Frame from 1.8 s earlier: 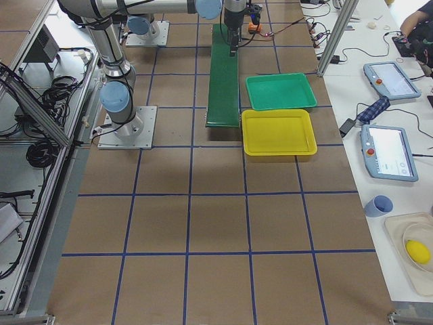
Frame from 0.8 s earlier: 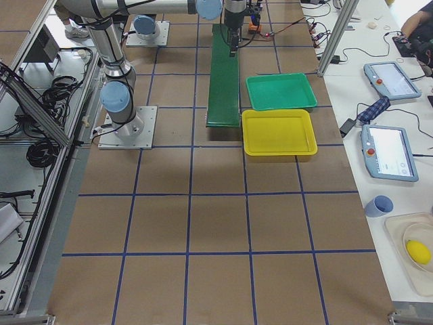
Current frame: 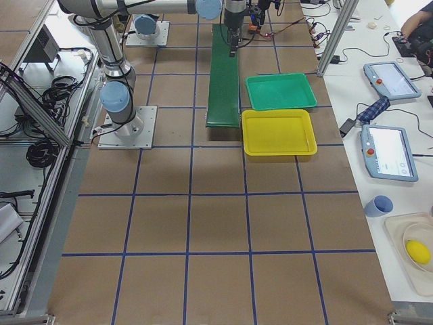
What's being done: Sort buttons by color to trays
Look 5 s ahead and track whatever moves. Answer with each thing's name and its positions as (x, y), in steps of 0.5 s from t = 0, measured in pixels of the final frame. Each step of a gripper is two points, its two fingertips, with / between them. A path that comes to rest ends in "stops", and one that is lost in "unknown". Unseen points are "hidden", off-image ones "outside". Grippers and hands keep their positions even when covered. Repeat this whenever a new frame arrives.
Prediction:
orange cylinder with white print: (254, 28) (254, 28) (253, 23) hidden hidden hidden (222, 28) (222, 31) (223, 33) (223, 35) (223, 37)
right gripper: (256, 30)/(256, 25) (256, 30)/(256, 26) (255, 25)/(255, 21) outside outside outside (221, 31)/(221, 26) outside outside outside outside

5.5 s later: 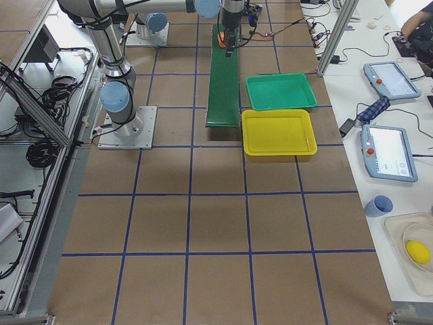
orange cylinder with white print: (223, 39) (223, 41) (223, 43) (223, 45) (223, 47) (224, 49) (223, 50) (223, 52) (223, 54) (223, 56) (223, 58)

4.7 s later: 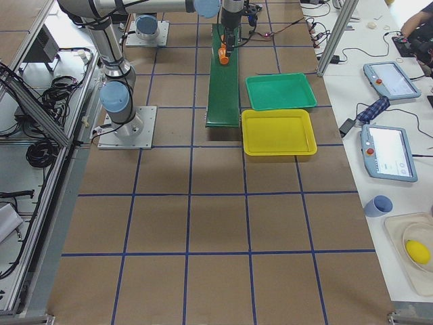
orange cylinder with white print: (223, 56) (223, 58) (223, 60) (223, 62) (223, 64) (223, 66) (223, 68) (223, 69) (223, 71) (223, 74) (223, 76)
plain orange cylinder: (225, 43) (225, 45) (225, 47) (225, 48) (225, 50) (225, 52) (225, 53) (225, 55) (225, 56) (225, 58) (225, 61)

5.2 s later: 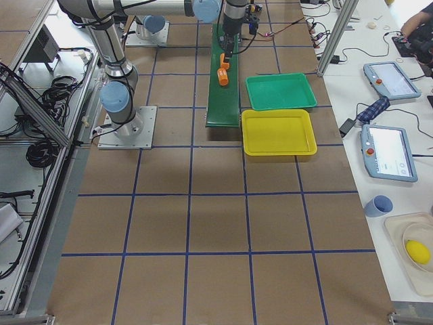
orange cylinder with white print: (223, 77) (223, 79) (223, 82) (222, 84) (222, 86) (222, 88) (222, 91) (222, 93) (222, 95) (222, 98) (222, 100)
plain orange cylinder: (225, 62) (225, 64) (225, 66) (224, 68) (224, 70) (224, 72) hidden hidden hidden hidden (224, 83)
left gripper: (227, 63)/(227, 56) (226, 63)/(227, 56) (226, 62)/(227, 56) (225, 63)/(226, 57) (223, 66)/(226, 59) (222, 68)/(225, 62) (224, 80)/(219, 71) (226, 93)/(213, 81) (230, 95)/(213, 84) (235, 91)/(216, 83) (239, 87)/(219, 83)

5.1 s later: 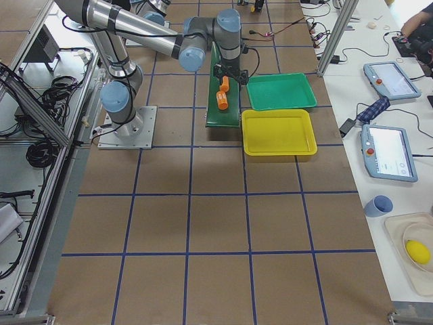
orange cylinder with white print: (222, 100) (222, 102) (222, 105) (221, 108) (221, 110) (221, 113) (221, 116) (221, 119) (222, 126) (226, 142) (229, 151)
plain orange cylinder: (224, 83) (224, 84) (224, 87) (224, 89) (224, 92) (224, 94) (224, 97) (224, 100) (224, 102) (223, 104) (223, 106)
left gripper: (240, 87)/(220, 83) (240, 85)/(220, 81) (239, 86)/(219, 82) (238, 88)/(218, 82) (236, 87)/(216, 82) (235, 87)/(215, 81) (233, 89)/(218, 81) (231, 91)/(220, 81) (228, 91)/(222, 81) (225, 89)/(224, 80) (223, 89)/(225, 80)
right gripper: (258, 12)/(258, 7) (258, 11)/(258, 7) (252, 14)/(249, 10) (246, 17)/(238, 14) (243, 22)/(233, 20) (241, 28)/(229, 25) (242, 19)/(233, 16) (243, 11)/(238, 8) (244, 5)/(241, 2) stops

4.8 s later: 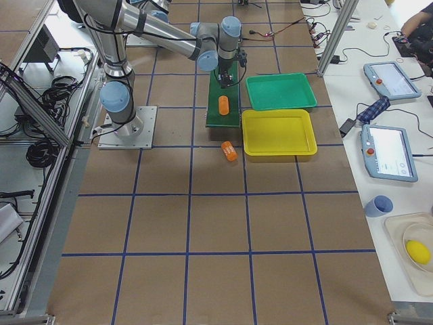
plain orange cylinder: (223, 105) (223, 109) (223, 111) (223, 114) (223, 117) (223, 121) (228, 131) (233, 140) stops
green push button: (224, 79) (225, 82) (228, 82) (238, 80) (247, 77) (261, 83) (268, 92) (269, 97) stops
yellow push button: hidden hidden hidden hidden (223, 72) (223, 74) (223, 76) (223, 78) (223, 81) (223, 83) (223, 86)
left gripper: (223, 88)/(225, 79) (223, 90)/(225, 82) (226, 89)/(228, 82) (235, 86)/(236, 80) (243, 83)/(244, 77) (256, 89)/(257, 83) (264, 97)/(264, 90) (257, 98)/(254, 90) (243, 92)/(234, 83) (237, 92)/(224, 86) (231, 93)/(215, 88)
right gripper: (245, 5)/(241, 3) (245, 5)/(241, 3) (244, 6)/(239, 3) (242, 13)/(235, 11) (240, 21)/(231, 18) (238, 28)/(229, 26) (236, 33)/(227, 30) (238, 25)/(231, 22) (242, 10)/(242, 5) outside outside

